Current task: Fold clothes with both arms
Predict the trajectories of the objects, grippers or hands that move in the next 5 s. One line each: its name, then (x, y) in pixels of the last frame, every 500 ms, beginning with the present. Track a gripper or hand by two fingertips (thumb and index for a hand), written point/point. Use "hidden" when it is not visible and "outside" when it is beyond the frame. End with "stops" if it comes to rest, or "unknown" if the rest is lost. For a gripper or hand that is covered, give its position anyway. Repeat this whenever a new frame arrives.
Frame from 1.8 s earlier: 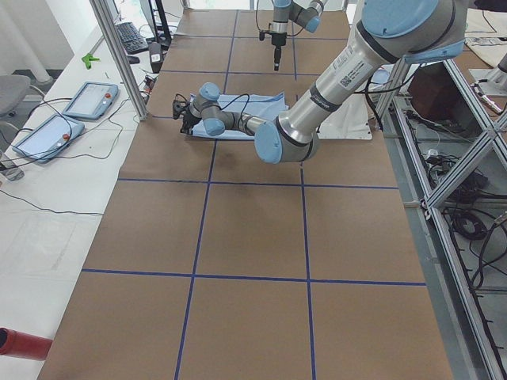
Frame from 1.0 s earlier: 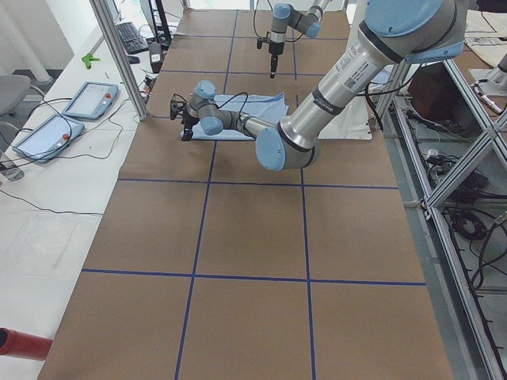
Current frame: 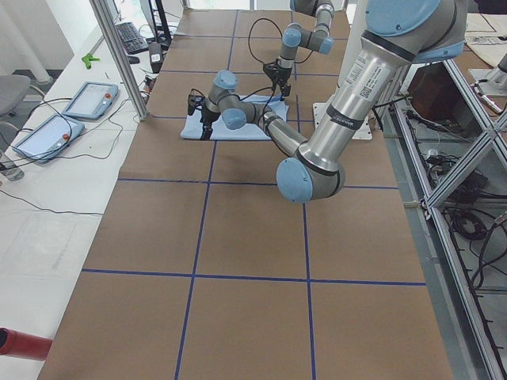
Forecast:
light blue garment: (236, 117) (236, 117) (236, 117) (236, 117) (236, 117) (237, 116) (240, 114) (244, 112) stops
robot's left gripper: (202, 140)/(202, 124) (204, 141)/(204, 125) (205, 141)/(205, 125) (205, 140)/(205, 124) (205, 140)/(205, 124) (206, 140)/(206, 124) (206, 140)/(206, 124) (205, 144)/(205, 128) (205, 144)/(205, 128) (227, 139)/(224, 122) (279, 127)/(271, 112)
robot's right gripper: (281, 101)/(274, 92) (283, 101)/(276, 94) (282, 100)/(279, 97) (281, 100)/(278, 97) (280, 99)/(278, 97) (277, 97)/(277, 97) (277, 95)/(277, 95) (287, 87)/(286, 85) (281, 86)/(278, 79) (275, 84)/(271, 74) (273, 84)/(270, 75)

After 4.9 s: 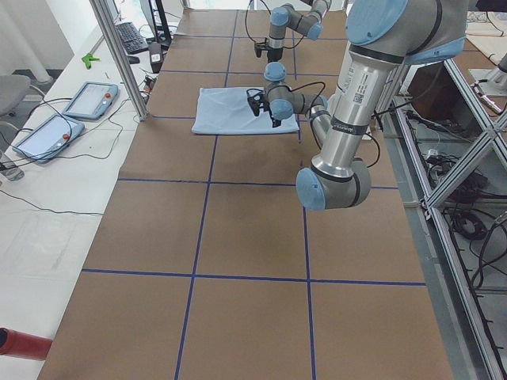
human hand: outside outside (488, 49)/(480, 54) (484, 44)/(477, 48) (479, 37)/(473, 41) (475, 32)/(470, 36) outside outside outside outside (490, 43)/(483, 43)
robot's left gripper: (273, 127)/(265, 112) (292, 132)/(283, 119) (294, 133)/(285, 122) (297, 133)/(289, 122) (297, 132)/(291, 124) (297, 132)/(291, 124) (295, 130)/(292, 126) (294, 126)/(294, 126) (295, 123)/(295, 122) stops
robot's right gripper: (273, 84)/(270, 75) (273, 84)/(270, 75) (273, 84)/(270, 75) (272, 84)/(269, 75) (272, 83)/(269, 74) (271, 83)/(268, 74) (271, 83)/(268, 74) (271, 83)/(268, 74) (276, 88)/(279, 79) (288, 97)/(293, 88) (288, 100)/(295, 92)

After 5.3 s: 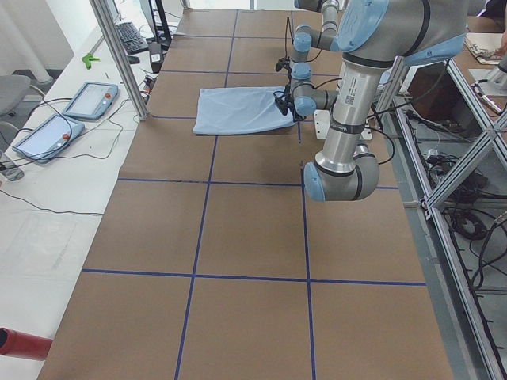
human hand: (496, 58)/(490, 58) outside outside outside outside (478, 36)/(468, 35) (482, 41)/(474, 40) (491, 49)/(484, 49) (499, 57)/(494, 58) outside outside
robot's left gripper: (295, 121)/(295, 121) (295, 121)/(295, 121) (295, 121)/(295, 120) (295, 121)/(295, 120) (295, 120)/(295, 120) (295, 120)/(295, 120) (295, 120)/(295, 120) (295, 120)/(294, 120) (295, 120)/(294, 119) (300, 115)/(300, 115) (305, 114)/(305, 113)
robot's right gripper: (287, 100)/(294, 92) (287, 102)/(294, 93) (286, 104)/(293, 96) (287, 105)/(294, 96) (288, 105)/(295, 95) (289, 105)/(294, 97) (290, 102)/(292, 100) (287, 100)/(287, 99) (286, 99)/(286, 99) (300, 98)/(300, 98) (301, 96)/(301, 96)

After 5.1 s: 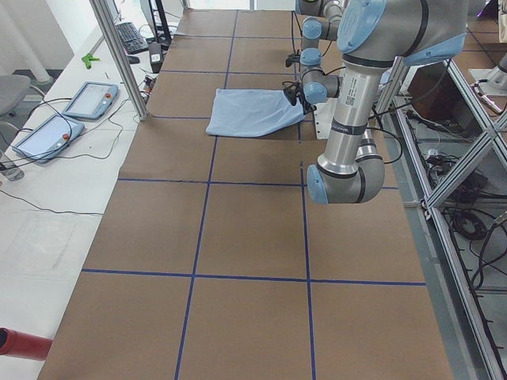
light blue garment: (254, 112) (248, 113) (242, 113) (238, 112) (234, 112) stops
robot's left gripper: (305, 113)/(304, 113) (281, 111)/(280, 110) (232, 116)/(231, 115) (204, 134)/(200, 125) (204, 131)/(198, 115) (206, 122)/(201, 107) (206, 119)/(205, 107) (204, 119)/(205, 111) (210, 116)/(210, 112) (207, 116)/(208, 113) (206, 119)/(206, 116)
robot's right gripper: (299, 96)/(299, 95) (273, 90)/(274, 90) (237, 91)/(238, 91) (209, 91)/(212, 88) (204, 91)/(211, 82) (200, 79)/(205, 69) (196, 67)/(201, 59) stops

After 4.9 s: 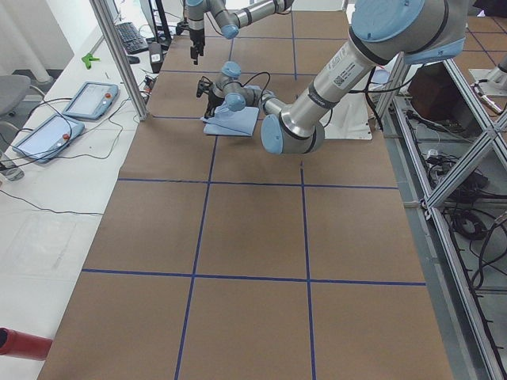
light blue garment: (233, 112) (233, 112) (227, 115) (220, 118) (212, 124) (204, 129) stops
robot's left gripper: (206, 119)/(206, 116) (206, 118)/(206, 117) (200, 122)/(200, 121) (191, 127)/(191, 127) (180, 128)/(180, 128) (172, 144)/(172, 144) (164, 147)/(168, 139) (168, 145)/(173, 131) (171, 149)/(176, 135) stops
robot's right gripper: (197, 65)/(202, 57) (197, 65)/(202, 57) (198, 65)/(203, 57) (198, 66)/(203, 57) (199, 66)/(204, 57) (199, 66)/(204, 58) (200, 69)/(205, 60) (202, 82)/(205, 72) (200, 92)/(201, 81) (201, 104)/(200, 95) (199, 108)/(199, 102)

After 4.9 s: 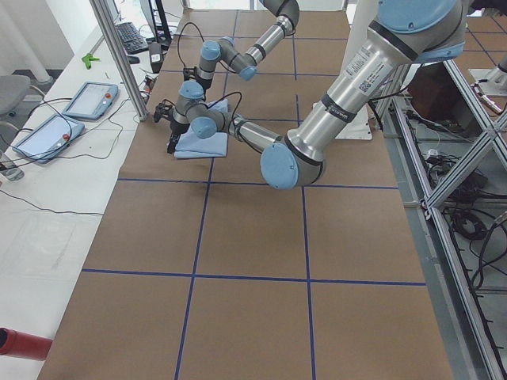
robot's right gripper: (200, 107)/(199, 101) (199, 110)/(198, 105) (199, 108)/(199, 108) (194, 103)/(194, 103) (185, 95)/(185, 94) (184, 97)/(183, 86) (186, 90)/(185, 77) (193, 79)/(191, 68) (186, 95)/(185, 83) (181, 109)/(182, 98) (183, 115)/(184, 105)

